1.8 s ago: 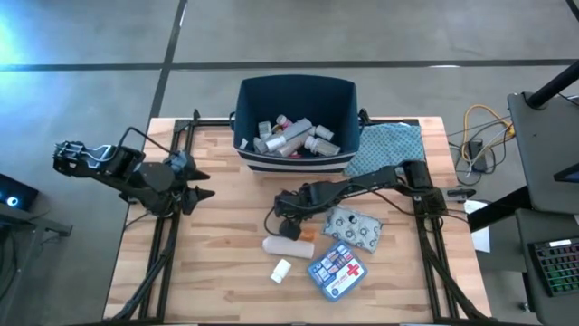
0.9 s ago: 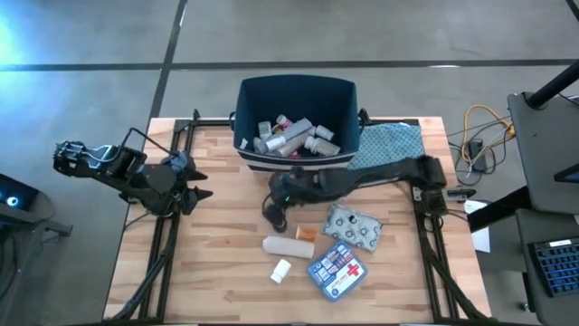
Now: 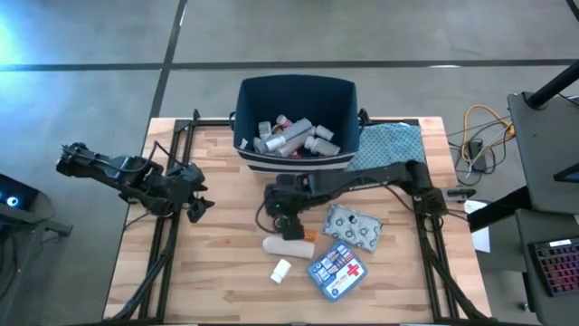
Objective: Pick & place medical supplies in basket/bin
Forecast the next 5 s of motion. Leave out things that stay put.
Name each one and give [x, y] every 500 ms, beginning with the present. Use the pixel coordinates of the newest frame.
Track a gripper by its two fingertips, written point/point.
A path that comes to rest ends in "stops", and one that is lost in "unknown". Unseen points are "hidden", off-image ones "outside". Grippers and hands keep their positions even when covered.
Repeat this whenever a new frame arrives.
small black bottle: [280, 224] hidden hidden hidden hidden hidden hidden [307, 150] stops
robot's left gripper: [208, 190]/[214, 203] [208, 191]/[214, 203] [208, 191]/[214, 203] [208, 191]/[214, 203] [208, 191]/[214, 203] [212, 191]/[218, 203] [242, 202]/[244, 218] [267, 236]/[265, 252] [274, 235]/[273, 254] [281, 236]/[279, 256] [280, 232]/[279, 244]
robot's right gripper: [279, 220]/[278, 206] [280, 232]/[275, 210] [282, 234]/[277, 213] [278, 231]/[276, 218] [254, 189]/[254, 178] [300, 127]/[310, 119] [303, 149]/[314, 128] [325, 169]/[333, 145] [333, 177]/[339, 153] [330, 172]/[338, 149] [332, 165]/[341, 143]

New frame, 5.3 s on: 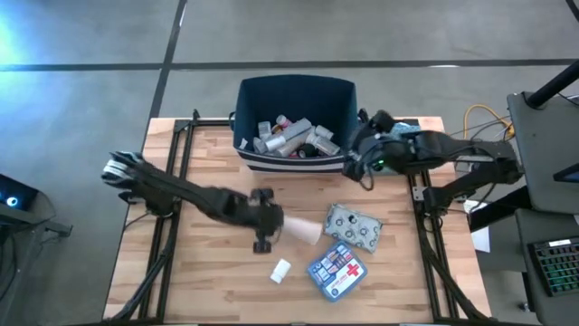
large white bottle: [295, 227] [280, 165] [270, 118] [277, 126] stops
orange pill bottle: hidden hidden [306, 234] [306, 234] hidden hidden hidden [307, 139] [296, 139] [286, 139] [286, 139]
robot's left gripper: [281, 223]/[281, 227] [272, 111]/[275, 115] [255, 111]/[266, 123] [231, 142]/[238, 156] [234, 176]/[239, 193] [223, 175]/[228, 191] [223, 189]/[228, 204] [255, 229]/[264, 237] [277, 256]/[290, 268] [271, 263]/[282, 274] [268, 223]/[272, 230]
robot's right gripper: [340, 150]/[353, 128] [358, 129]/[376, 111] [341, 171]/[350, 150] [319, 221]/[322, 198] [306, 243]/[311, 223] [302, 235]/[306, 224] [280, 167]/[284, 160] [309, 121]/[324, 105] [329, 130]/[343, 110] [345, 136]/[360, 116] [346, 124]/[362, 105]

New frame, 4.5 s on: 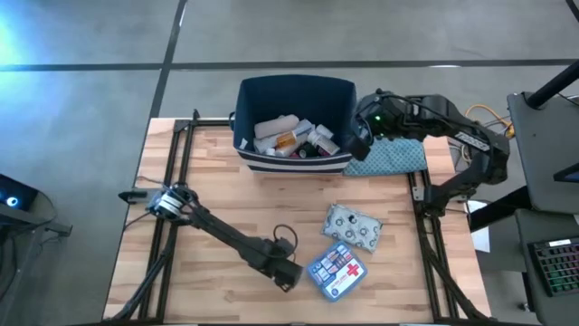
orange pill bottle: [286, 139] [286, 139] [289, 139] [304, 139] [304, 139] [304, 139] [304, 139] [304, 139] [304, 139] [304, 139] hidden
small white pill bottle: hidden hidden [259, 121] [256, 140] stops
blue first aid kit: [337, 271] [337, 271] [337, 271] [337, 271] [337, 271] [335, 271] [329, 275] [326, 268] [308, 226] [318, 118] [300, 143]
grey patterned pouch: [352, 227] [352, 227] [352, 227] [352, 227] [352, 227] [351, 227] [345, 225] [337, 222] stops
robot's left gripper: [271, 263]/[282, 274] [268, 223]/[272, 230] [266, 109]/[278, 123] [276, 127]/[283, 145] [276, 223]/[285, 234] [299, 269]/[310, 278] [307, 283]/[317, 290] [309, 276]/[318, 285] [295, 244]/[304, 254] [261, 187]/[271, 196] [290, 203]/[299, 216]
robot's right gripper: [345, 136]/[360, 116] [346, 124]/[362, 105] [349, 119]/[367, 101] [375, 200]/[381, 179] [375, 266]/[378, 251] [357, 272]/[365, 261] [339, 282]/[346, 272] [323, 282]/[327, 269] [316, 247]/[317, 241] [322, 115]/[329, 108] [337, 112]/[351, 93]

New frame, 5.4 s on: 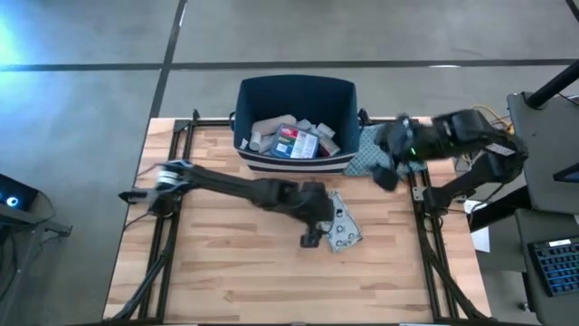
grey patterned pouch: [337, 222] [337, 222] [337, 222] [327, 225] [327, 220] [332, 160] [336, 100] [330, 127] [328, 138] stops
robot's left gripper: [330, 214]/[328, 231] [310, 229]/[313, 246] [306, 237]/[315, 244] [312, 235]/[323, 241] [321, 233]/[330, 240] [305, 220]/[315, 230] [262, 171]/[272, 183] [234, 164]/[231, 183] [202, 176]/[190, 195] [198, 178]/[188, 195] [209, 178]/[203, 196]
robot's right gripper: [365, 165]/[374, 143] [362, 208]/[375, 196] [344, 224]/[355, 218] [334, 228]/[343, 225] [320, 231]/[327, 225] [311, 213]/[312, 209] [325, 108]/[335, 101] [329, 96]/[340, 79] [363, 231]/[358, 206] [366, 218]/[357, 199] [385, 213]/[372, 196]

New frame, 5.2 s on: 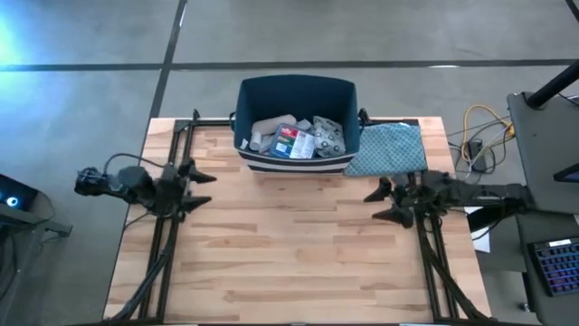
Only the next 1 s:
robot's left gripper: [220, 182]/[217, 198] [236, 200]/[235, 216] [237, 206]/[237, 221]

